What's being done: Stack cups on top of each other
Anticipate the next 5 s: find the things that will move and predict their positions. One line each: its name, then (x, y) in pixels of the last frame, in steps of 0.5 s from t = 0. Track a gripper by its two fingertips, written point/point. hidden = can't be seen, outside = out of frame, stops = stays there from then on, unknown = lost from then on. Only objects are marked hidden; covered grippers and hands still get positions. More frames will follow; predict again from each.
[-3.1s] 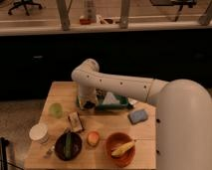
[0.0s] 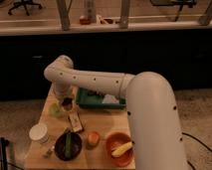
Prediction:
dark translucent cup: (67, 105) (65, 103) (62, 102) (59, 102) (57, 101) (55, 103) (54, 103) (54, 104) (55, 104) stops
robot's right gripper: (66, 105)/(65, 105) (64, 104)/(63, 105) (61, 103)/(60, 104) (59, 103)/(57, 104) (56, 103)/(55, 104) (54, 104)/(53, 104) (52, 104)/(51, 105) (52, 105)/(51, 106) (54, 105)/(51, 107) (61, 102)/(47, 109) (64, 100)/(44, 110)

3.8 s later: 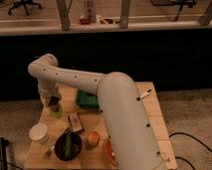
robot's right gripper: (53, 105)/(52, 106) (59, 103)/(48, 108) (64, 100)/(44, 110) (64, 100)/(44, 110) (64, 101)/(44, 110) (65, 100)/(44, 110) (64, 100)/(44, 109) (64, 98)/(43, 108) stops

